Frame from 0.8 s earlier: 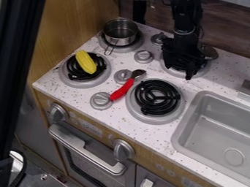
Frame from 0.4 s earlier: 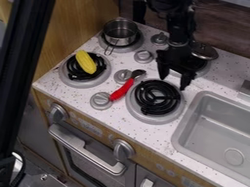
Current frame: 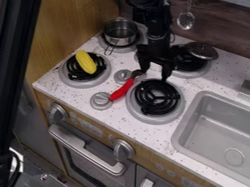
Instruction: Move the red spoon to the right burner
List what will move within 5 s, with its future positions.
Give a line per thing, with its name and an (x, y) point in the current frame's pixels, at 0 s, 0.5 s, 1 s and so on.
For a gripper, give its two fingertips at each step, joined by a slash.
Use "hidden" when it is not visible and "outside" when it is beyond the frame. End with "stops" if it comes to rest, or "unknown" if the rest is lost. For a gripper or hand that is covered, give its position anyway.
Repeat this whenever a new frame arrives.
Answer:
red-handled metal spoon: (127, 85) (127, 85) (127, 85) (127, 85) (127, 85) (126, 84) (130, 83) stops
black robot gripper: (144, 73)/(164, 81) (121, 79)/(141, 86) (102, 87)/(123, 93) (104, 89)/(124, 95) (104, 92)/(121, 96) (107, 94)/(118, 97) (136, 92)/(143, 94) (152, 95)/(159, 98) (154, 102)/(163, 107) (126, 88)/(145, 97) (115, 85)/(136, 92)

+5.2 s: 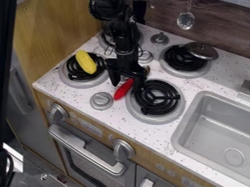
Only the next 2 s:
black robot gripper: (115, 86)/(135, 93) (116, 88)/(138, 90) (115, 93)/(139, 94) (122, 94)/(137, 93) (124, 94)/(137, 93)

